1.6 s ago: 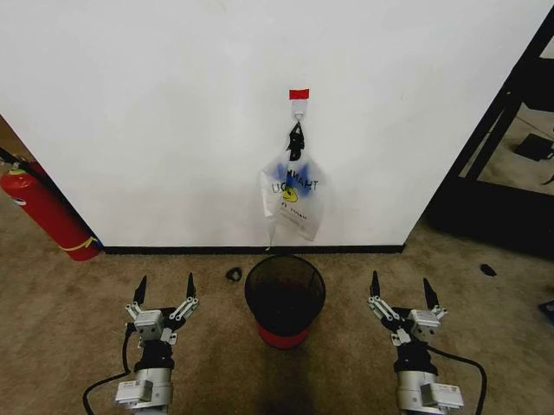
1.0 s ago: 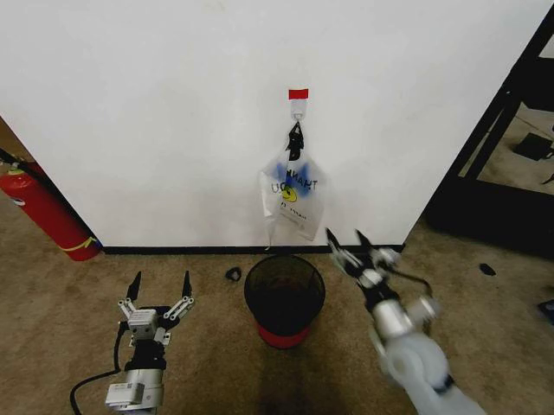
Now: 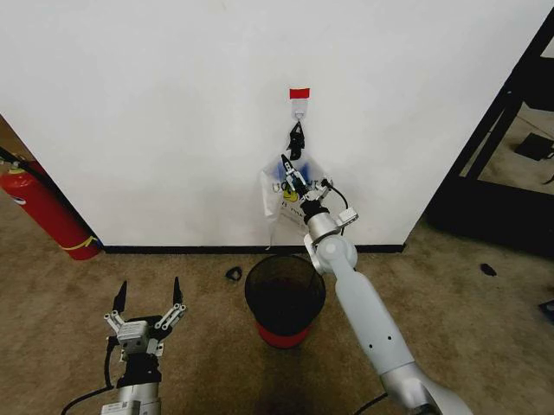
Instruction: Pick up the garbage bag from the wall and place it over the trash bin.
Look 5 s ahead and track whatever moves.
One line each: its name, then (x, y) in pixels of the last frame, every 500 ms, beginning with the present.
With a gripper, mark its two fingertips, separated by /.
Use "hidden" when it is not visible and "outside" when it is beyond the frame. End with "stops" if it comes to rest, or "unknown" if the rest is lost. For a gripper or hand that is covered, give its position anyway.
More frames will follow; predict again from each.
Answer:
translucent plastic bag with blue tape: (293, 190) (293, 190) (293, 190) (293, 190) (293, 190) (294, 190) (295, 189) (297, 188) (298, 190) (294, 195) (304, 202)
robot's left gripper: (127, 284)/(174, 279) (129, 284)/(176, 279) (127, 285)/(174, 279) (127, 283)/(175, 277) (126, 284)/(174, 278) (126, 283)/(174, 277) (123, 280)/(171, 274) (130, 279)/(177, 274) (134, 276)/(179, 271) (138, 273)/(182, 269) (141, 271)/(185, 267)
robot's right gripper: (295, 170)/(285, 156) (296, 161)/(286, 147) (292, 155)/(282, 141) (298, 153)/(289, 138) (296, 147)/(290, 137) (298, 144)/(298, 143) (301, 144)/(301, 144) (301, 162)/(301, 162) (304, 183)/(304, 183) (309, 212)/(308, 212) (324, 242)/(324, 242)

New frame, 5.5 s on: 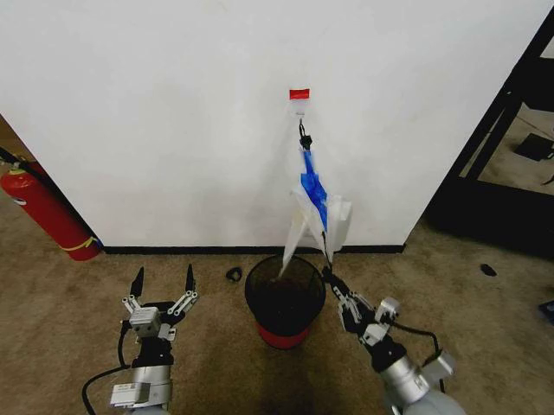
translucent plastic bag with blue tape: (319, 210) (312, 227) (309, 234) (311, 227) (320, 209) (326, 202) (297, 198) (280, 190) stops
robot's left gripper: (143, 270)/(187, 266) (145, 266)/(189, 263) (146, 263)/(189, 261) (146, 265)/(189, 261) (154, 256)/(196, 255) (171, 242)/(213, 244) (168, 247)/(209, 248) (164, 247)/(205, 247) (157, 249)/(199, 247) (155, 244)/(196, 242) (155, 240)/(197, 238)
robot's right gripper: (330, 274)/(330, 274) (325, 314)/(325, 314) (325, 330)/(325, 330) (329, 339)/(329, 339) (374, 249)/(374, 249) (388, 252)/(385, 251) (398, 256)/(375, 263) (339, 208)/(311, 224) (307, 202)/(283, 215) (293, 203)/(284, 208) (297, 200)/(297, 200)

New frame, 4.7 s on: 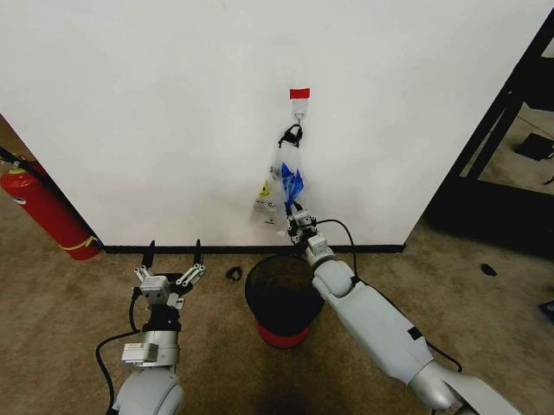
translucent plastic bag with blue tape: (281, 190) (284, 191) (297, 200) (309, 205) (314, 203) (315, 203) (317, 203) (314, 192) (304, 188) (297, 196) (296, 210)
robot's left gripper: (155, 243)/(196, 241) (157, 235)/(200, 234) (189, 220)/(229, 221) (258, 206)/(294, 215) (281, 205)/(307, 218) (309, 198)/(332, 212) (301, 211)/(309, 216) (309, 209)/(310, 209) (262, 189)/(262, 189) (243, 185)/(243, 185) (230, 234)/(230, 234)
robot's right gripper: (292, 202)/(287, 204) (305, 191)/(305, 191) (330, 192)/(330, 192) (336, 191)/(336, 191) (336, 191)/(335, 191) (336, 190)/(336, 190) (339, 186)/(339, 186) (341, 185)/(341, 185) (359, 187)/(359, 187) (362, 195)/(362, 195) (361, 226)/(360, 226)

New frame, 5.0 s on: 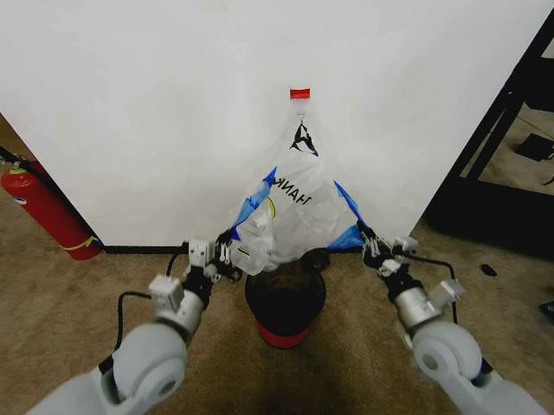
translucent plastic bag with blue tape: (296, 210) (297, 245) (306, 229) (301, 244) (296, 259) (291, 269) (285, 277) (285, 287) (286, 295) (288, 302) (290, 307)
robot's left gripper: (230, 234)/(230, 234) (228, 231)/(228, 231) (238, 203)/(238, 203) (235, 247)/(235, 247) (230, 271)/(230, 271) (237, 277)/(237, 277) (223, 297)/(223, 297) (227, 310)/(227, 310) (215, 325)/(215, 325) (221, 334)/(221, 334) (228, 329)/(228, 329)
robot's right gripper: (361, 226)/(360, 226) (368, 229)/(368, 229) (380, 203)/(379, 203) (365, 223)/(365, 223) (351, 253)/(351, 253) (340, 263)/(340, 263) (342, 290)/(342, 290) (349, 303)/(348, 303) (353, 308)/(353, 308) (357, 311)/(357, 311) (354, 304)/(354, 304)

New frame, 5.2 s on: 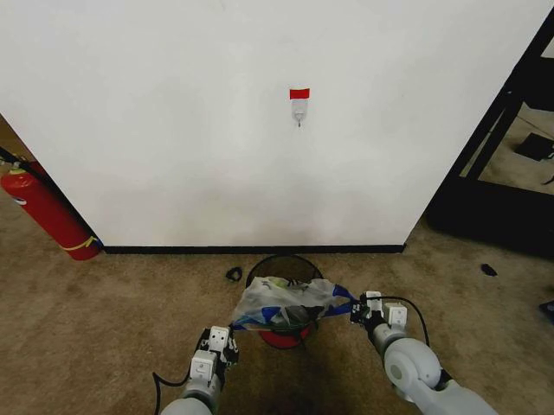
translucent plastic bag with blue tape: (291, 305) (291, 301) (290, 302) (290, 302) (290, 302) (290, 302) (290, 302) (292, 296) (295, 288) (271, 260) (292, 278)
black mesh trash bin with red base: (285, 299) (285, 299) (285, 299) (285, 299) (285, 299) (285, 299) (285, 299) (285, 294) (285, 287) (261, 269) (281, 284)
robot's left gripper: (231, 328)/(232, 328) (224, 323)/(239, 326) (209, 319)/(246, 330) (206, 256)/(244, 263) (256, 230)/(283, 240) (278, 237)/(298, 253) (283, 254)/(294, 263) (288, 261)/(290, 262) (270, 251)/(271, 251) (230, 245)/(231, 244) (250, 266)/(252, 265)
robot's right gripper: (352, 299)/(352, 299) (360, 295)/(353, 295) (366, 294)/(342, 297) (393, 275)/(363, 280) (406, 276)/(373, 284) (411, 261)/(376, 269) (417, 254)/(382, 262) (419, 256)/(383, 264) (429, 256)/(391, 259) (435, 268)/(394, 264) (432, 279)/(391, 274)

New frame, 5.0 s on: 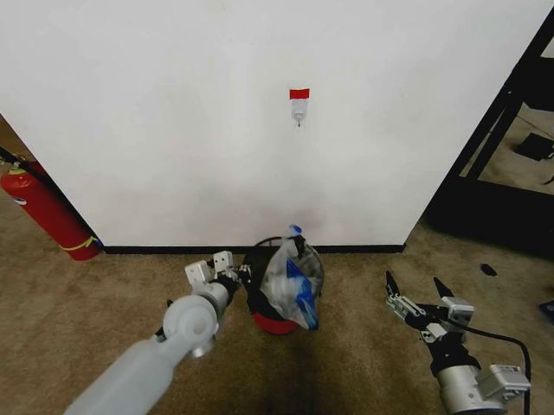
translucent plastic bag with blue tape: (292, 278) (298, 292) (299, 296) (291, 294) (290, 294) (290, 294) (290, 294) (290, 294) (289, 293) (290, 290) (293, 288)
black mesh trash bin with red base: (281, 284) (287, 294) (288, 297) (282, 297) (282, 297) (281, 297) (281, 297) (281, 297) (281, 297) (281, 294) (285, 290)
robot's left gripper: (250, 266)/(252, 265) (256, 273)/(257, 273) (258, 279)/(261, 279) (243, 263)/(262, 261) (234, 256)/(267, 258) (238, 257)/(273, 261) (234, 251)/(268, 255) (234, 248)/(268, 252) (234, 247)/(268, 250) (233, 248)/(267, 251) (243, 231)/(279, 237)
robot's right gripper: (432, 279)/(391, 274) (429, 284)/(389, 279) (432, 284)/(391, 278) (430, 281)/(390, 276) (407, 271)/(369, 271) (359, 267)/(328, 270) (337, 266)/(308, 269) (327, 276)/(301, 276) (317, 280)/(308, 279) (313, 280)/(313, 280) (325, 272)/(325, 272)

